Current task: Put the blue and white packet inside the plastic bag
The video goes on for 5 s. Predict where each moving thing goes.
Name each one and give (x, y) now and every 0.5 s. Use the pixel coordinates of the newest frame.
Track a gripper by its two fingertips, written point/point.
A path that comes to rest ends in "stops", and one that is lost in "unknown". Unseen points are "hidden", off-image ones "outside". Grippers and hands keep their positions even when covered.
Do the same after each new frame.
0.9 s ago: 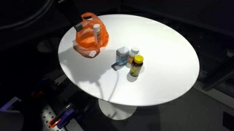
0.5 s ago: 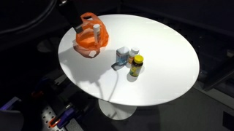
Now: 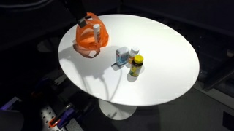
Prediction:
blue and white packet: (122, 56) (122, 56) (122, 56) (122, 56) (122, 56) (122, 56) (123, 57) (117, 45) (107, 34) (104, 32) (92, 25)
gripper: (83, 27)/(69, 12) (90, 24)/(78, 12) (105, 30)/(95, 19) (117, 42)/(107, 31) (127, 55)/(118, 44) (129, 60)/(119, 49) (125, 59)/(120, 54) (118, 46)/(113, 41) (109, 33)/(103, 30) (106, 32)/(100, 28) (94, 25)/(88, 22)

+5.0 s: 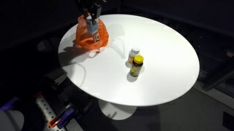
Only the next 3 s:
blue and white packet: (92, 25) (85, 21) (90, 28) (98, 33) (97, 33) (95, 33) (94, 33)
slim white box: (95, 35) (91, 36) (90, 37) (90, 37) (89, 37) stops
gripper: (94, 25)/(88, 22) (87, 20)/(80, 17) (92, 28)/(85, 25) (101, 34)/(94, 33) (99, 33)/(92, 31) (96, 32)/(85, 27) (96, 21)/(82, 15)

